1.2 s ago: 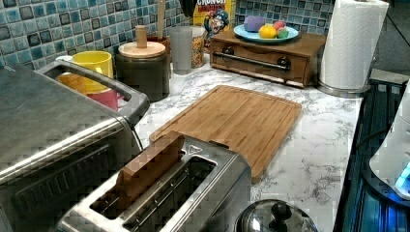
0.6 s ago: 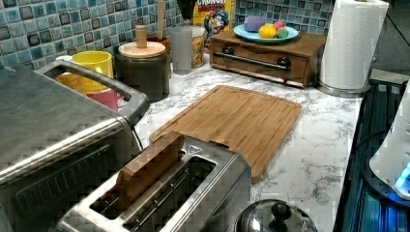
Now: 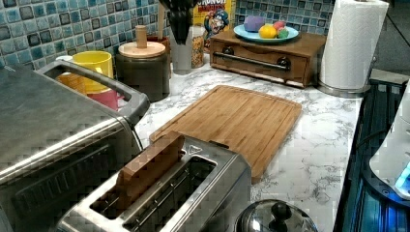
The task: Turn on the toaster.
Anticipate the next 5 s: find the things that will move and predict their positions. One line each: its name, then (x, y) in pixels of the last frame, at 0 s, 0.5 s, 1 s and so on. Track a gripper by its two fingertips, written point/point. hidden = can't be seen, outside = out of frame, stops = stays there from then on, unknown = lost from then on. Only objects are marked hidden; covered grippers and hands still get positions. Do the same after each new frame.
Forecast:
brown toy bread slice: (151, 169) (151, 169) (151, 169) (151, 169) (151, 169) (151, 169) (151, 169) (151, 170) (151, 173) (151, 180) (148, 190)
black robot gripper: (180, 44)/(183, 42) (201, 87)/(204, 85) (210, 97)/(212, 95) (218, 107)/(221, 104) (219, 118)/(222, 115) (212, 129)/(214, 126) (218, 137)/(221, 134) (220, 145)/(223, 143) (220, 151)/(223, 148) (218, 161)/(220, 158) (217, 174)/(219, 171)

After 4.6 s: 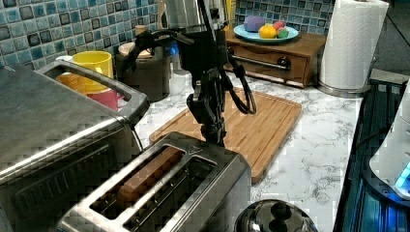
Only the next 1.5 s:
brown toy bread slice: (151, 182) (148, 190) stops
black robot gripper: (217, 163)/(220, 161) (216, 174)/(219, 171) stops

